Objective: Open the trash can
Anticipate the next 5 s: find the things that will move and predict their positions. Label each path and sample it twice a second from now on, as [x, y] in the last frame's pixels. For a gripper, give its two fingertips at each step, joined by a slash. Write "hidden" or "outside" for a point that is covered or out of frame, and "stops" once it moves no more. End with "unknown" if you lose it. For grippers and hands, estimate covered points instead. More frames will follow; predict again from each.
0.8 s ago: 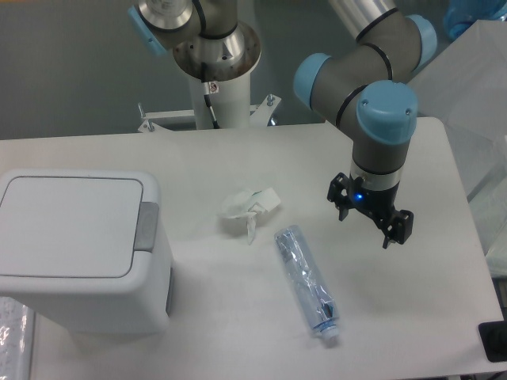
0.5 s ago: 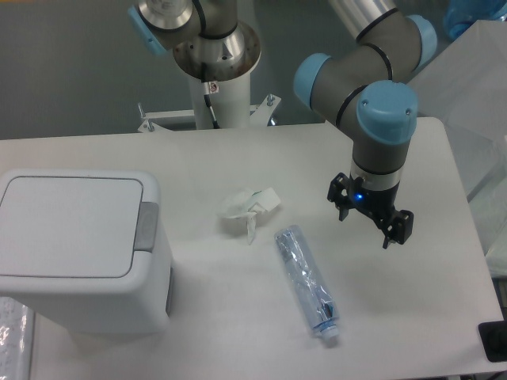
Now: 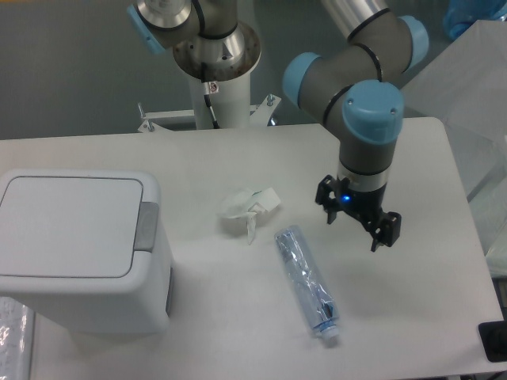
white trash can lid: [69, 226] [69, 226] [69, 226] [69, 226] [69, 226] [69, 226] [46, 216] [14, 207] [9, 212] stops
gripper: [373, 247]/[334, 221] [337, 253]/[287, 237] [289, 252]/[232, 241] [245, 256]/[180, 242] [222, 255]/[159, 240] [218, 249]/[158, 234] [208, 251]/[150, 236] [209, 251]/[150, 237] [234, 254]/[174, 238] [323, 240]/[267, 227] [348, 237]/[301, 218]

